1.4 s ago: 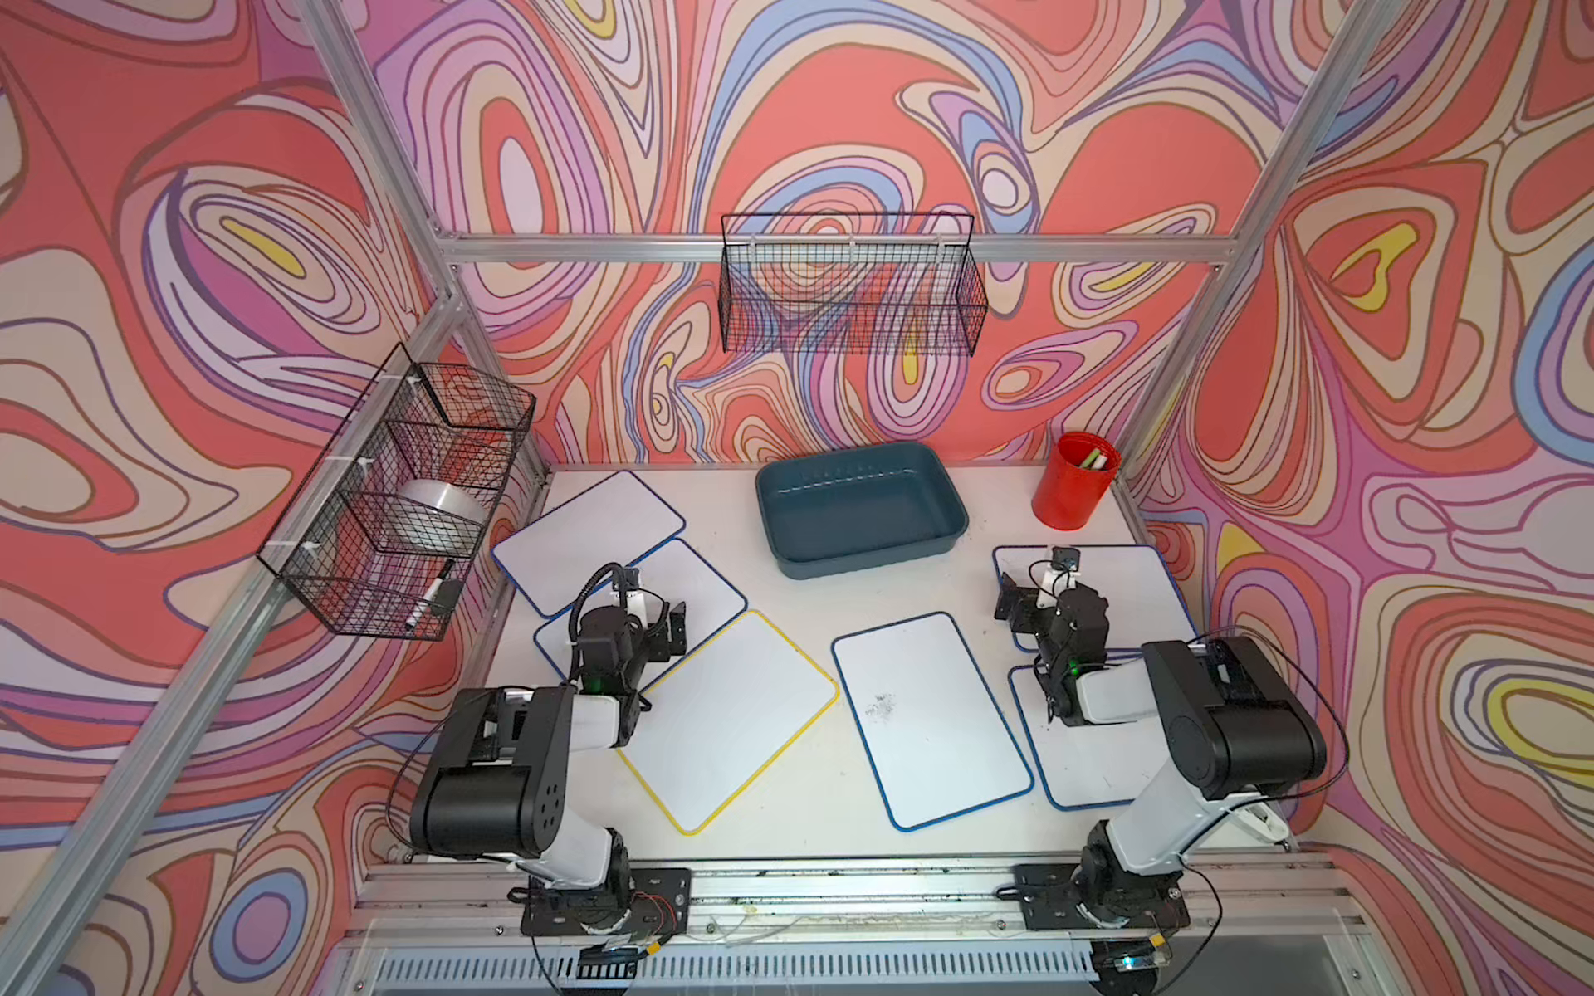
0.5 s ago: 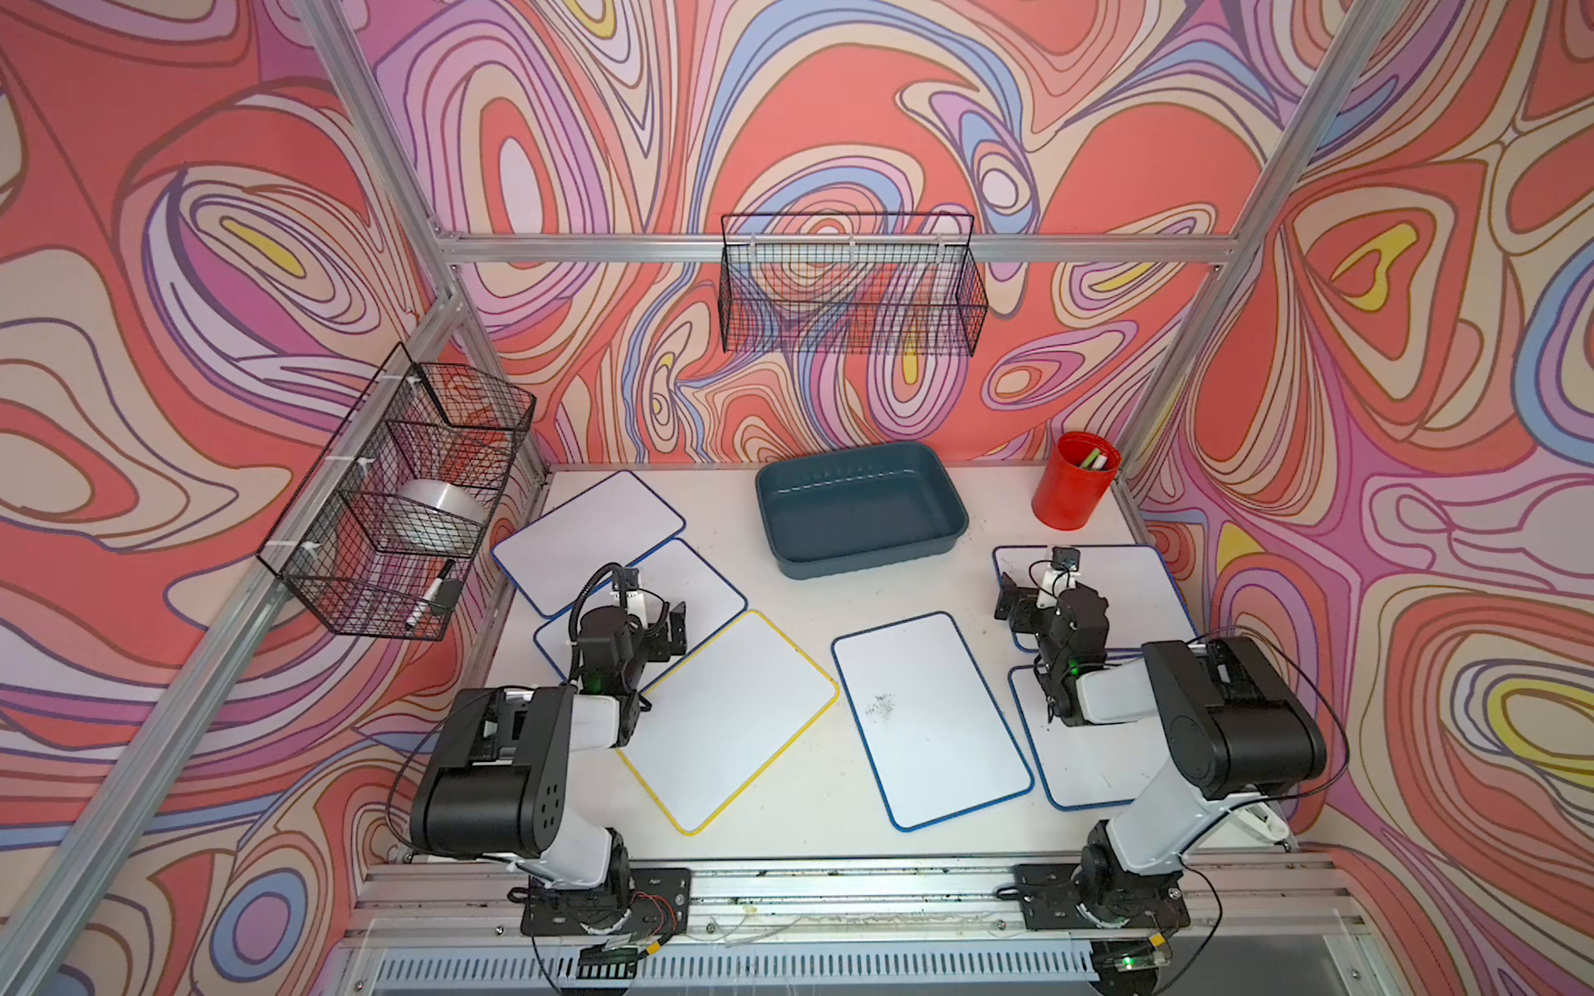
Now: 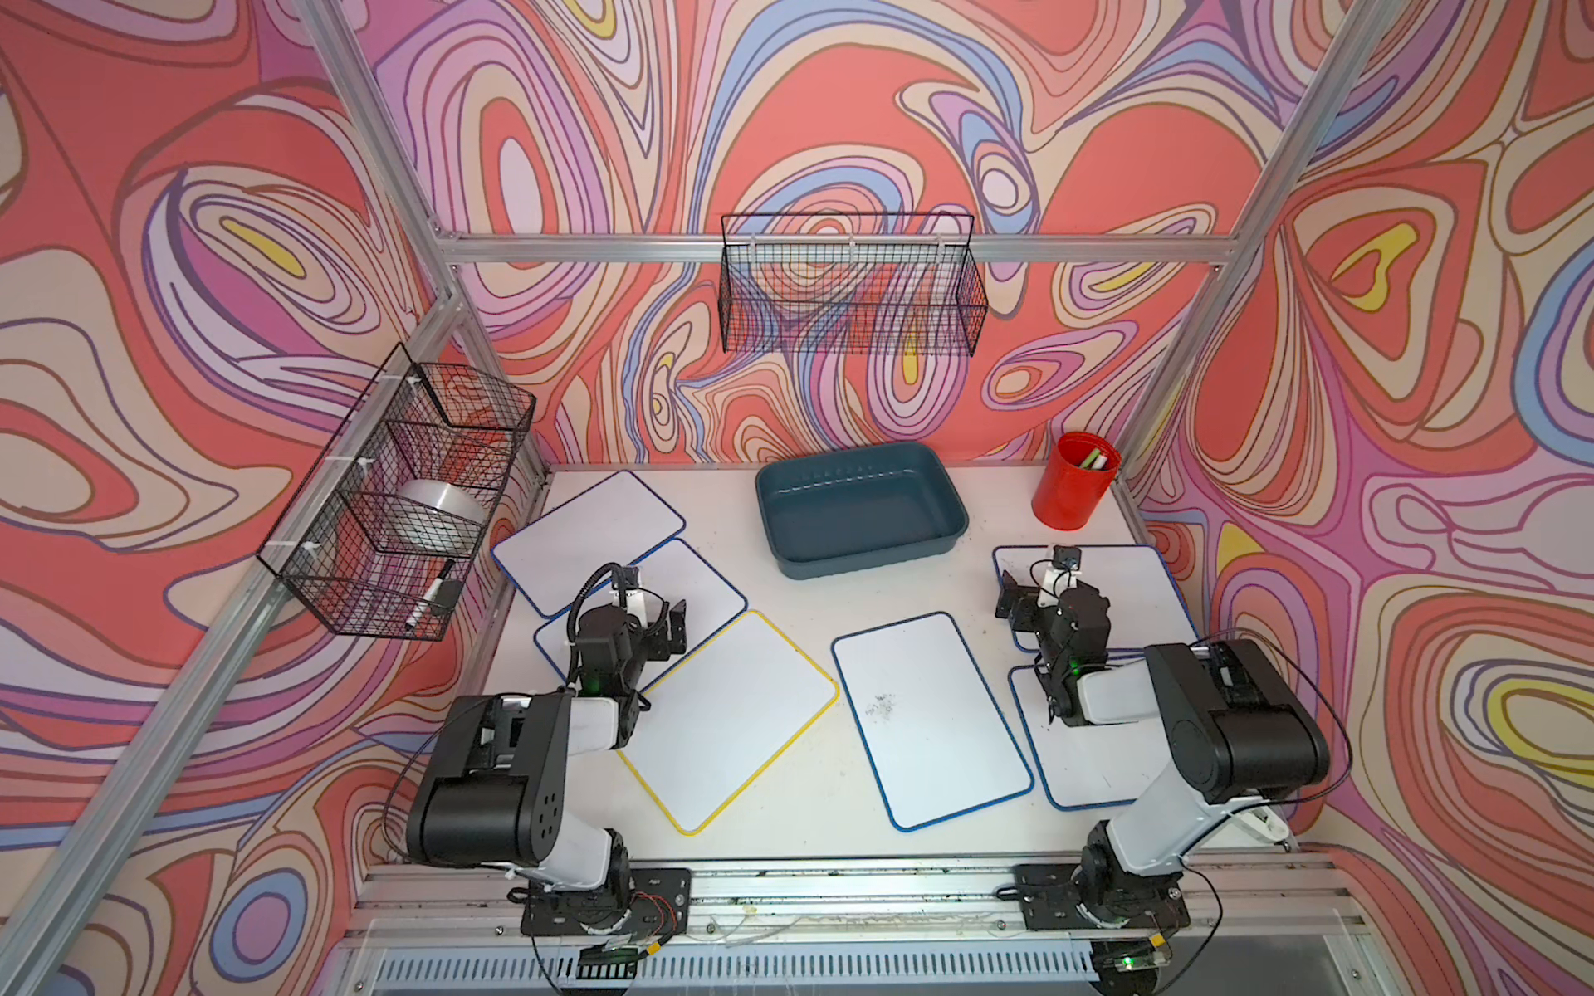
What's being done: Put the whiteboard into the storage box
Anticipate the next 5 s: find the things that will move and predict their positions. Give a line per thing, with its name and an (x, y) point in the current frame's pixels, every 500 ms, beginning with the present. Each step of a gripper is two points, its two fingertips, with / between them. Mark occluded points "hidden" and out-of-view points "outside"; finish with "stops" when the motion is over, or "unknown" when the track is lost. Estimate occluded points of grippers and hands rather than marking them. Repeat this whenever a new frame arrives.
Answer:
robot's left gripper: (621, 603)/(679, 604) (594, 584)/(656, 572) (632, 619)/(680, 594) (754, 689)/(798, 667) (821, 732)/(868, 712) (855, 740)/(901, 718) (870, 732)/(912, 708) (864, 730)/(904, 705) (858, 730)/(899, 705) stops
robot's right gripper: (1008, 573)/(1066, 578) (1023, 522)/(1081, 534) (971, 558)/(1018, 573) (948, 621)/(994, 641) (949, 652)/(997, 672) (948, 664)/(996, 683) (947, 662)/(995, 683) (945, 666)/(992, 687) (941, 651)/(984, 672) (936, 633)/(971, 652) (937, 638)/(971, 656)

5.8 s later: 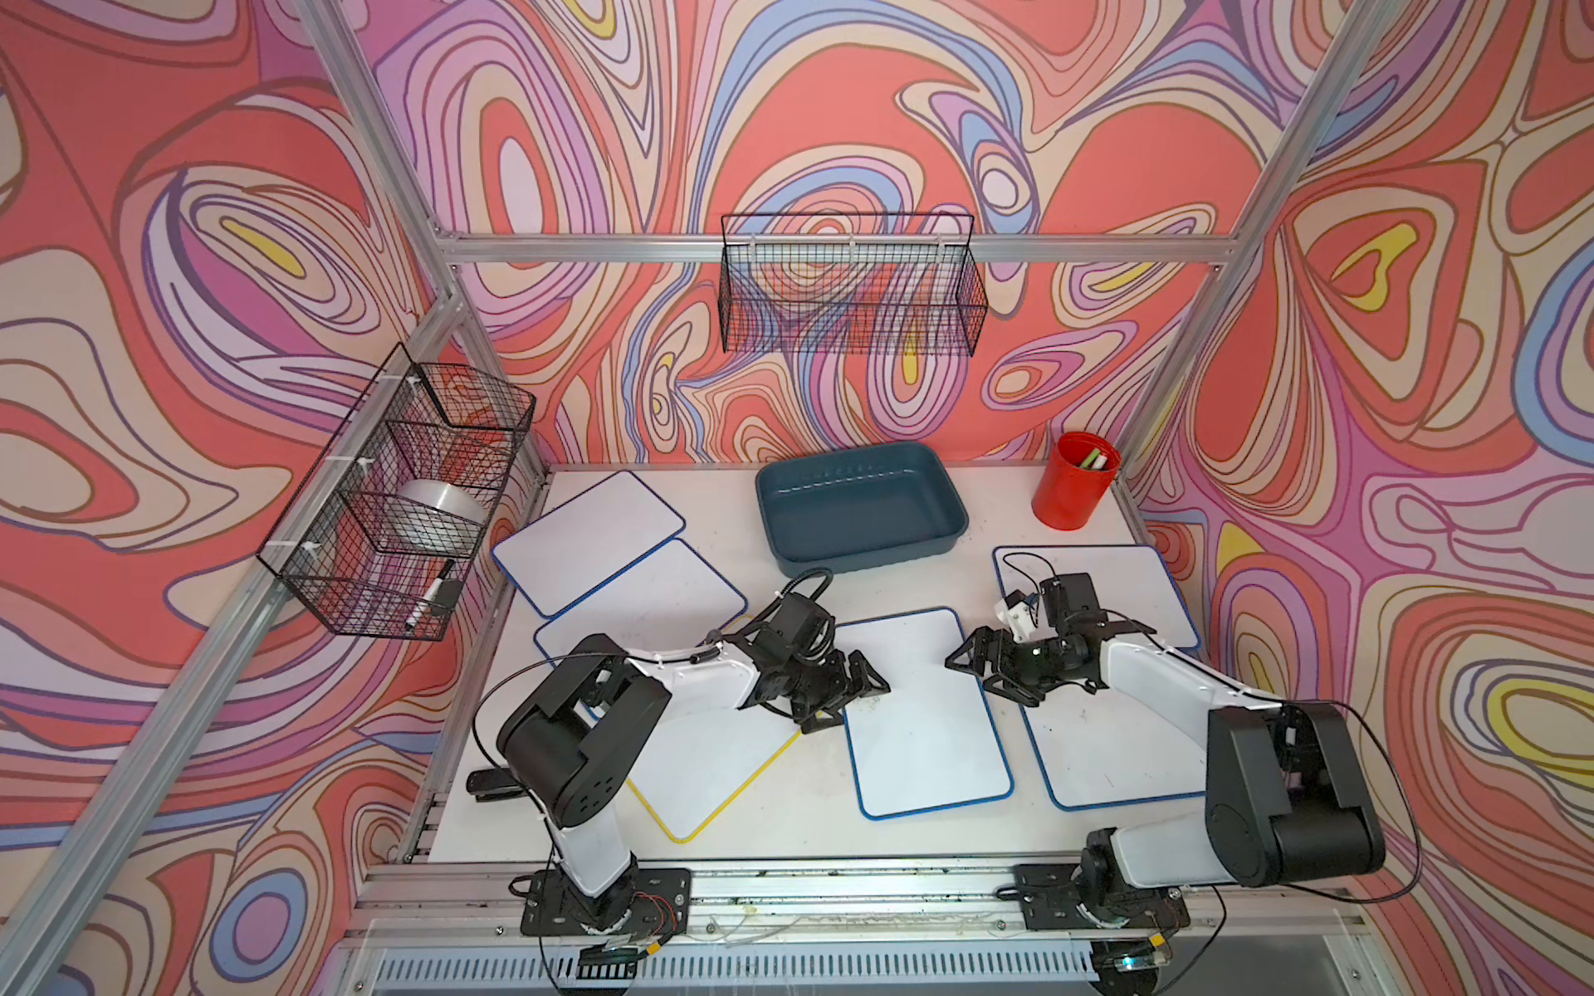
blue-framed whiteboard with smudge: (921, 710) (921, 698) (921, 688) (922, 677) (927, 663) (933, 652) (935, 646) (938, 649) (935, 652) (928, 648) (924, 618)
robot's left gripper: (845, 719)/(885, 693) (846, 714)/(885, 688) (848, 710)/(887, 683) (850, 709)/(888, 681) (866, 699)/(900, 669) (871, 695)/(903, 665) (885, 671)/(913, 644) (888, 664)/(916, 638) (879, 656)/(909, 632) (849, 639)/(883, 618) (806, 619)/(840, 597)
robot's right gripper: (945, 663)/(979, 686) (951, 641)/(978, 665) (949, 621)/(971, 642) (948, 614)/(967, 634) (950, 592)/(966, 607) (950, 584)/(965, 598) (931, 640)/(943, 668) (935, 632)/(953, 659) (952, 653)/(966, 665) (968, 654)/(970, 655) (965, 616)/(966, 617)

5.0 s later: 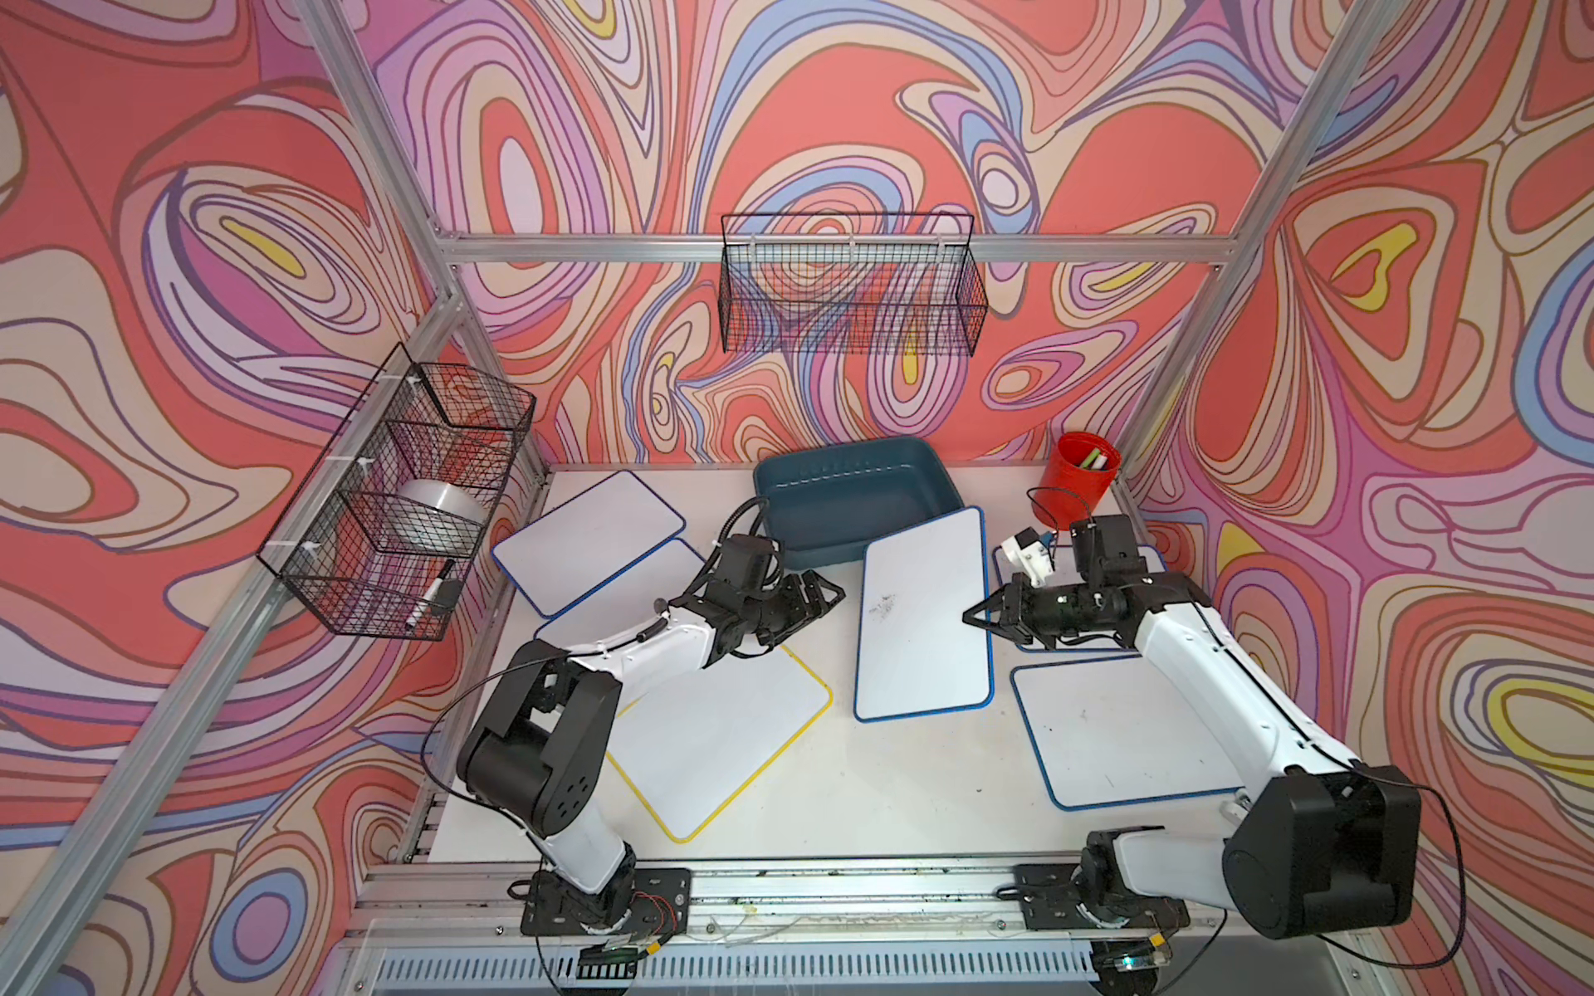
blue-framed whiteboard with smudge: (924, 618) (903, 524) (913, 506) (888, 507) (877, 509) (867, 510) (856, 509) stops
robot's left gripper: (806, 619)/(840, 596) (785, 608)/(819, 586) (752, 604)/(785, 580) (727, 596)/(762, 572) (714, 602)/(751, 578) (713, 597)/(752, 577) (708, 601)/(746, 580) stops
robot's right gripper: (965, 616)/(966, 617) (952, 531)/(953, 532) (949, 518)/(949, 520) (906, 521)/(906, 523) (895, 526)/(896, 528) (874, 523)/(878, 533) (853, 523)/(860, 537) (834, 518)/(849, 534) (816, 521)/(835, 531) (779, 624)/(804, 620) (794, 666)/(819, 656)

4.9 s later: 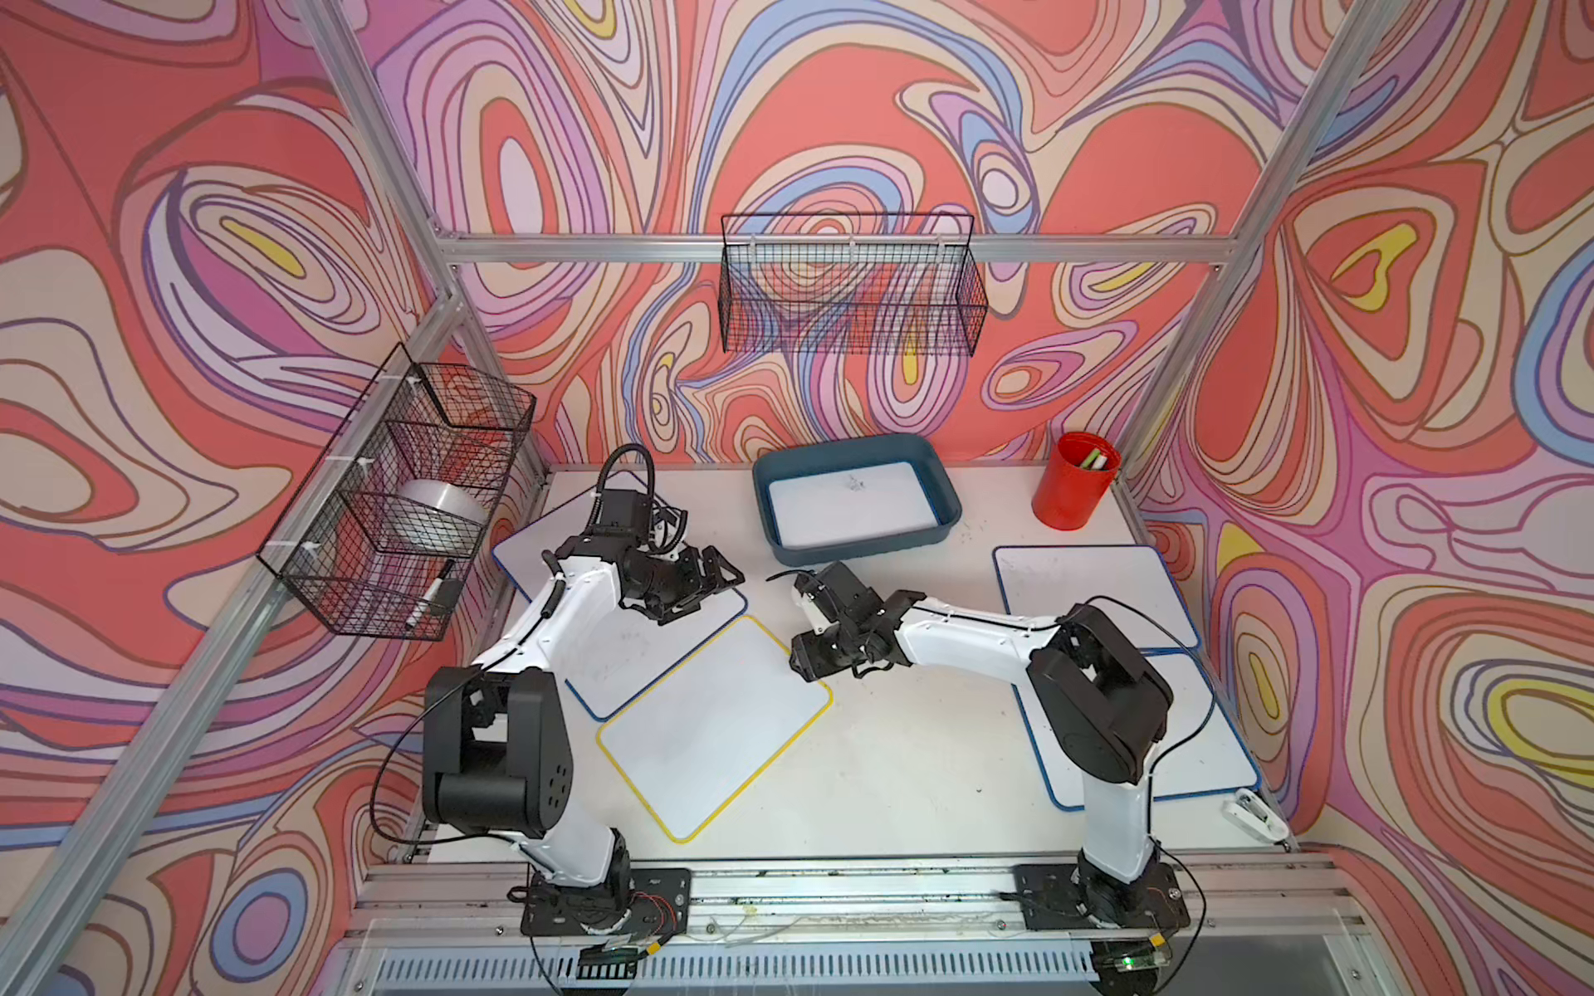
yellow-framed whiteboard: (715, 725) (715, 725) (724, 722) (741, 716) (768, 707) (782, 702) (782, 702) (783, 702) (797, 696) (842, 677) (845, 677)
robot's left gripper: (701, 604)/(738, 581) (699, 603)/(736, 580) (701, 604)/(737, 581) (702, 606)/(738, 582) (707, 618)/(742, 592) (716, 627)/(752, 603) (710, 632)/(748, 609) (713, 636)/(750, 614) (718, 639)/(755, 616) (746, 652)/(784, 634) (761, 668)/(800, 654)
robot's right gripper: (793, 663)/(818, 654) (799, 668)/(823, 656) (806, 669)/(828, 657) (840, 665)/(860, 656) (885, 658)/(905, 652) (912, 641)/(935, 639) (876, 651)/(898, 648) (883, 656)/(907, 651) (899, 644)/(923, 642) (938, 620)/(963, 621) (922, 625)/(946, 628)

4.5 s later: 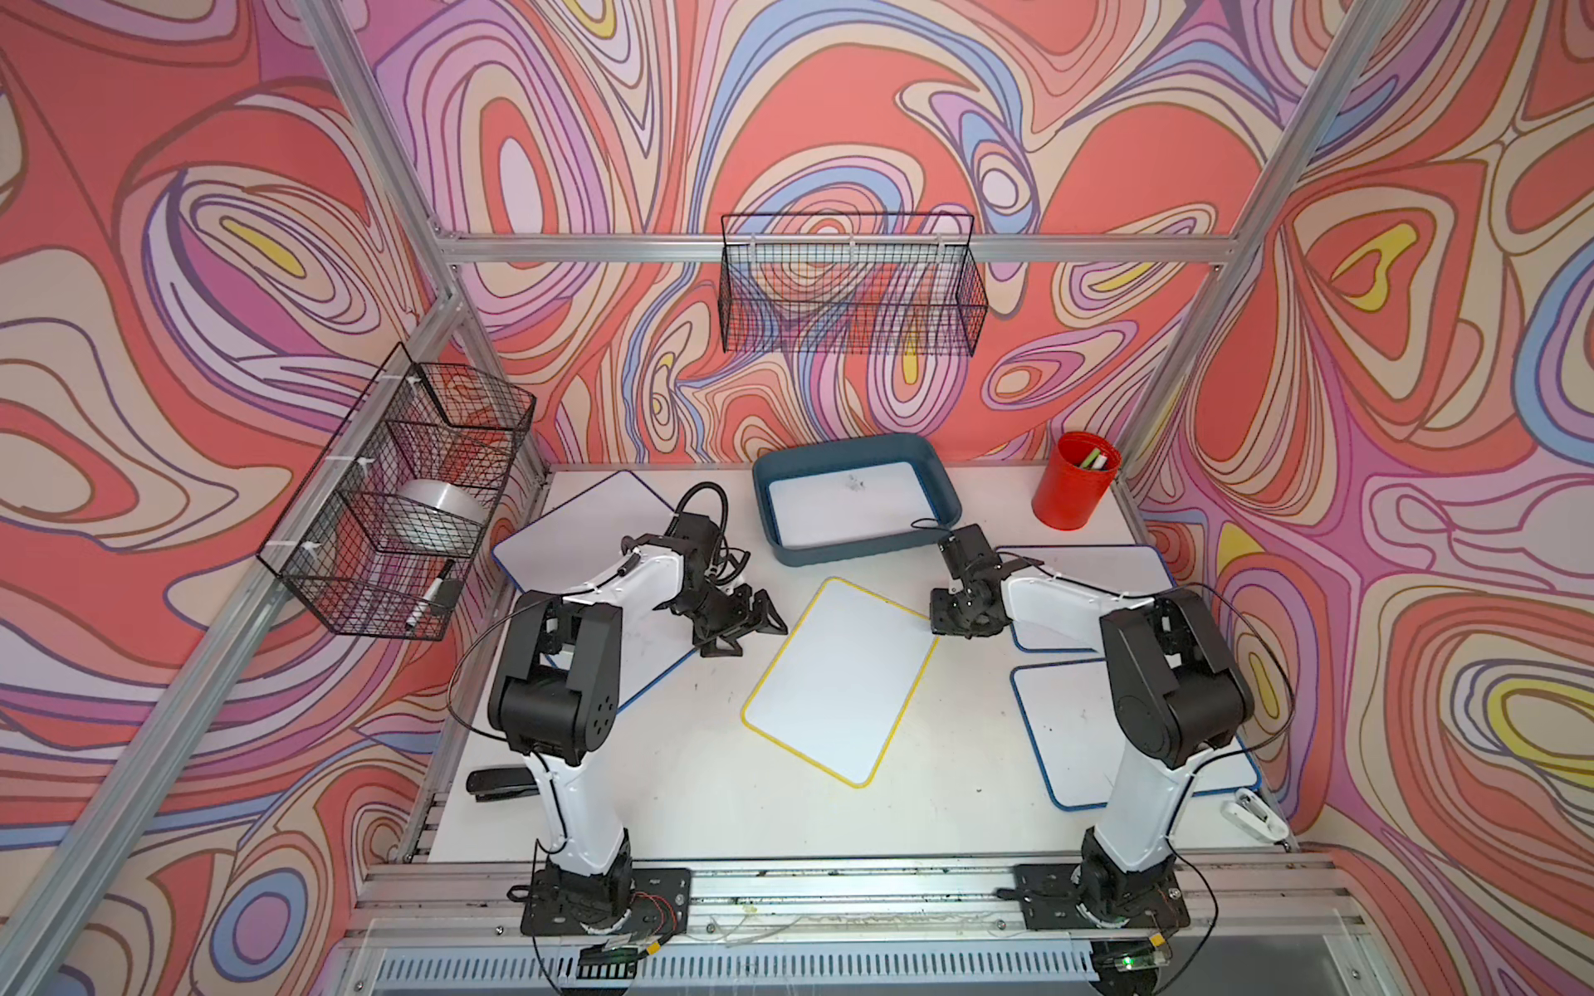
yellow-framed whiteboard: (842, 677) (844, 677) (853, 680) (881, 689) (884, 690) (888, 692) (894, 697) (893, 702) (887, 703) (885, 689) (892, 678)
robot's left gripper: (744, 651)/(782, 633) (759, 666)/(799, 652) (775, 679)/(816, 668) (810, 706)/(850, 692) (805, 687)/(846, 676) (817, 685)/(856, 671) (817, 687)/(856, 668) (813, 691)/(851, 669) stops
robot's right gripper: (937, 621)/(962, 622) (922, 623)/(946, 626) (933, 651)/(958, 655) (936, 646)/(960, 654) (935, 649)/(958, 657) (928, 652)/(950, 660) (919, 637)/(937, 645) (917, 639)/(934, 648) (914, 639)/(930, 649) (908, 611)/(920, 620) (904, 597)/(914, 605)

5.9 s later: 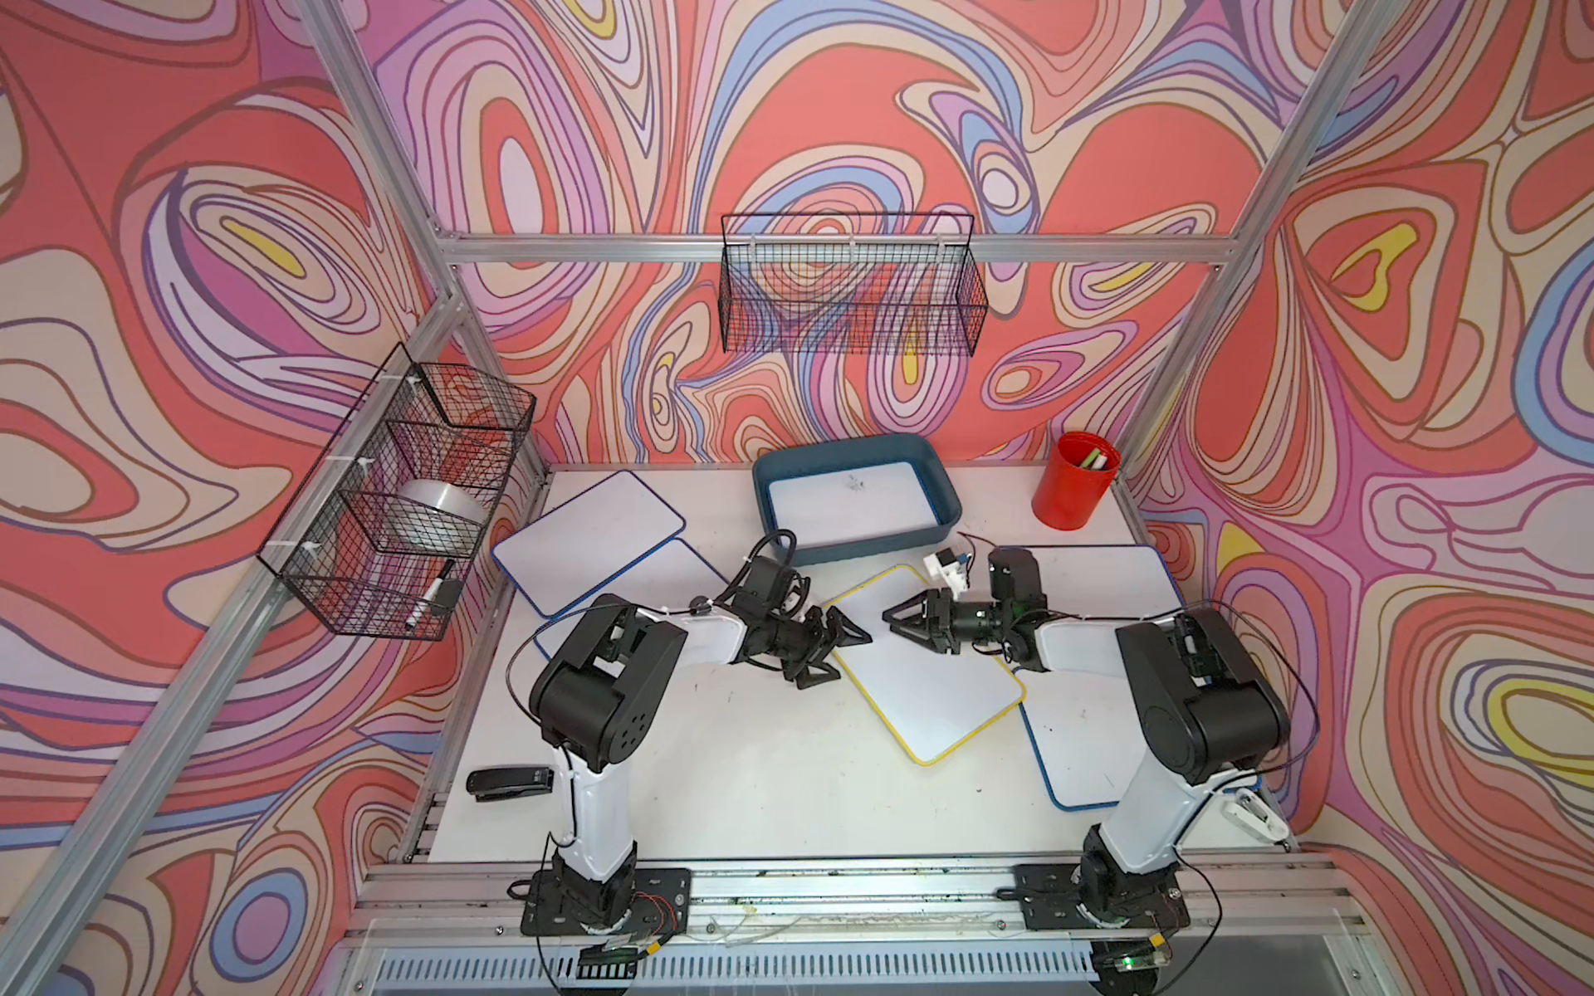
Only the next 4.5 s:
yellow-framed whiteboard: (919, 662) (924, 657) (922, 657) (921, 657) (918, 656) (911, 657) (906, 650) (904, 625) (884, 607) (870, 557)
robot's left gripper: (840, 674)/(866, 643) (833, 654)/(862, 629) (825, 597)/(861, 582) (832, 591)/(868, 583) (841, 597)/(876, 591) (825, 609)/(860, 605) (814, 620)/(851, 614) (811, 626)/(848, 621) (760, 631)/(797, 617) (728, 621)/(763, 601)
robot's right gripper: (885, 616)/(892, 627) (893, 638)/(905, 650) (953, 681)/(975, 695) (974, 740)/(1000, 760) (966, 708)/(988, 730) (963, 697)/(982, 717) (965, 683)/(979, 699) (962, 640)/(964, 642) (949, 621)/(950, 622) (935, 561)/(936, 562)

